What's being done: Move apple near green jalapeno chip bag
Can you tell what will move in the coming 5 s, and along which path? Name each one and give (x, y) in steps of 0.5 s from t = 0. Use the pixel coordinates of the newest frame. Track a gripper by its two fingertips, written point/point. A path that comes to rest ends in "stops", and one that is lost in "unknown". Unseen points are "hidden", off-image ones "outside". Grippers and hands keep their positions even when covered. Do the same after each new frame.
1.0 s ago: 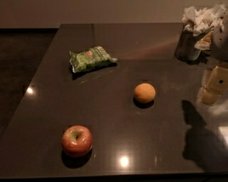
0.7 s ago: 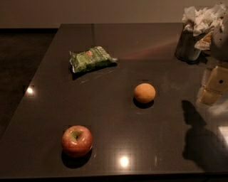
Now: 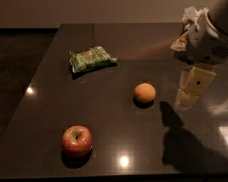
red apple: (77, 141) (77, 141) (77, 141) (77, 141) (77, 141) (76, 140) (74, 137) (78, 114) (85, 89) (92, 77) (97, 70)
robot gripper: (181, 109)/(172, 47) (151, 123)/(138, 58) (128, 145)/(110, 76) (107, 166)/(90, 93) (92, 177)/(76, 105) (83, 162)/(74, 119) (79, 154)/(73, 120) (81, 130)/(77, 100) (85, 103)/(85, 78) (90, 89)/(92, 68) (94, 80)/(97, 61)

